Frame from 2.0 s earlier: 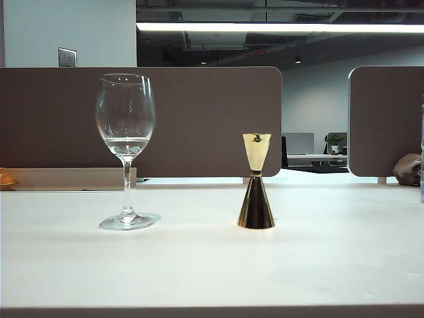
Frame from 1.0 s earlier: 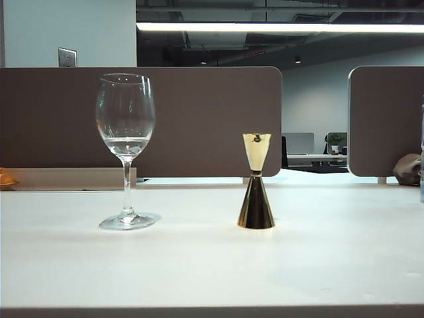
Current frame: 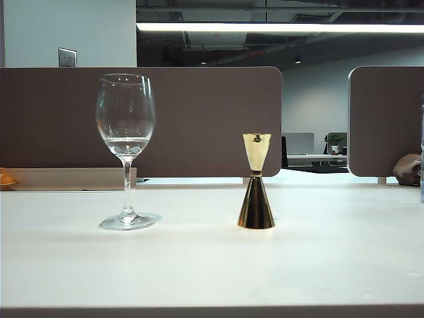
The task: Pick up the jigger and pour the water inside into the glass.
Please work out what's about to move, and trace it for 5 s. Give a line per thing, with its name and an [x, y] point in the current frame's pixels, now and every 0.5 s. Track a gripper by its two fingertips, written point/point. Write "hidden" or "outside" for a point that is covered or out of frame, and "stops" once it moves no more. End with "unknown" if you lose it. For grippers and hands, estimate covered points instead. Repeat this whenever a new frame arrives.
robot's right gripper: outside outside outside outside [365, 49]/[372, 52] [320, 157]/[327, 158] [303, 176]/[319, 177] [274, 181]/[289, 181] [258, 176]/[278, 176] [240, 175]/[259, 175] [243, 185]/[259, 184]

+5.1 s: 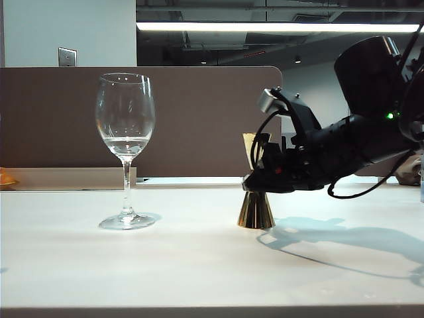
gold metal jigger: [256, 182] [256, 182] [256, 182] [258, 181] [262, 180] [267, 174] [260, 108] [229, 55] [204, 58] [189, 70] [186, 73]
robot's right gripper: [243, 186]/[259, 185] [236, 173]/[253, 173] [237, 179]/[254, 179] [241, 179]/[251, 179] [243, 178]/[252, 178] [253, 173]/[259, 173] [248, 106]/[254, 106] [214, 47]/[220, 47] [186, 52]/[192, 52] [174, 72]/[180, 70] [174, 76]/[179, 74]

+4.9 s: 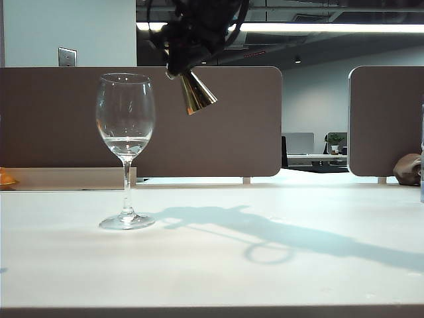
gold metal jigger: [186, 73] [185, 72] [183, 71] [178, 69] [176, 68] [178, 67] [181, 66] [173, 41] [165, 30] [216, 43] [243, 91]
robot's right gripper: [171, 74]/[176, 72] [173, 76]/[177, 73] [170, 76]/[174, 72] [163, 75]/[165, 71] [163, 77]/[164, 72] [169, 78]/[169, 72] [172, 78]/[171, 73] [165, 52]/[163, 45] [155, 38]/[154, 31] [206, 39]/[210, 35] [234, 81]/[240, 81]

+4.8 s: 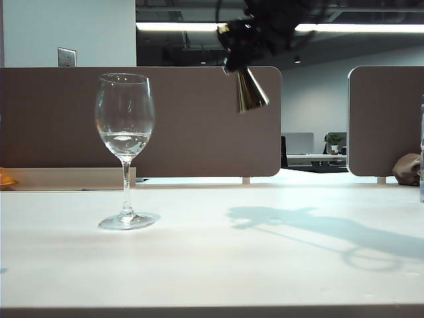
gold metal jigger: [242, 68] [245, 119] [244, 157] [241, 179] stops
robot's right gripper: [225, 68]/[230, 66] [236, 107]/[242, 107] [229, 153]/[234, 154] [227, 174]/[233, 175] [219, 188]/[240, 190] [219, 183]/[259, 186] [275, 137]/[325, 140] [384, 124]/[385, 124] outside outside outside

